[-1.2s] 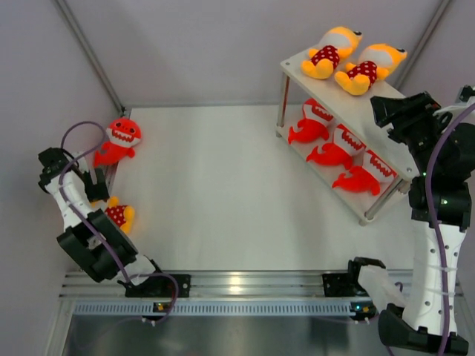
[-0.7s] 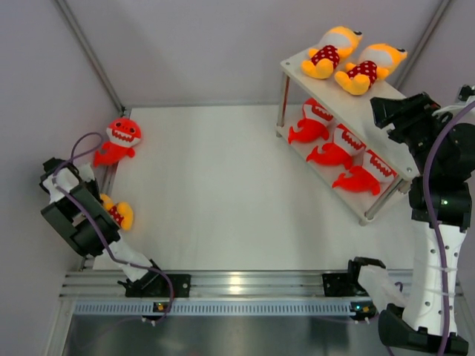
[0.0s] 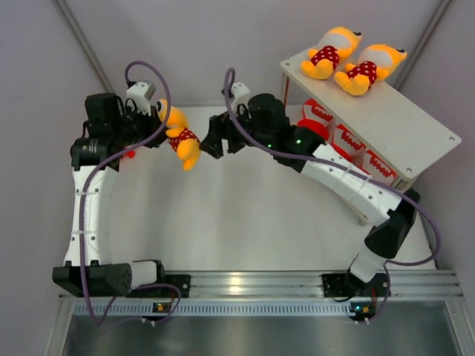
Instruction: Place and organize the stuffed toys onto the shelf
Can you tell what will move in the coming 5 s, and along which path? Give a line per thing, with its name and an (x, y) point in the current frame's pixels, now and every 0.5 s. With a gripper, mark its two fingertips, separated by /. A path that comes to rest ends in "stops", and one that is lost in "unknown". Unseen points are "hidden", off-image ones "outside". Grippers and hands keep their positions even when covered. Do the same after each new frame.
yellow plush toy in red polka-dot outfit: (178, 133) (179, 136) (185, 139) (191, 140) (276, 92) (366, 65) (393, 91) (408, 105) (411, 108) stops
robot's left gripper: (170, 131)/(171, 131) (174, 134)/(174, 134) (175, 138)/(176, 138) (177, 139)/(178, 140) (142, 106)/(172, 115) (144, 122)/(173, 130) (146, 130)/(174, 138) (149, 133)/(176, 141) (150, 137)/(177, 146) (149, 151)/(176, 160) (146, 194)/(171, 203)
robot's right gripper: (200, 146)/(218, 135) (183, 152)/(201, 140) (181, 152)/(200, 141) (189, 154)/(190, 153) (243, 108)/(243, 108) (394, 94)/(395, 95) (394, 107)/(396, 114) (398, 108)/(410, 127) (411, 112)/(431, 135) (419, 137)/(446, 161) (409, 170)/(433, 195)

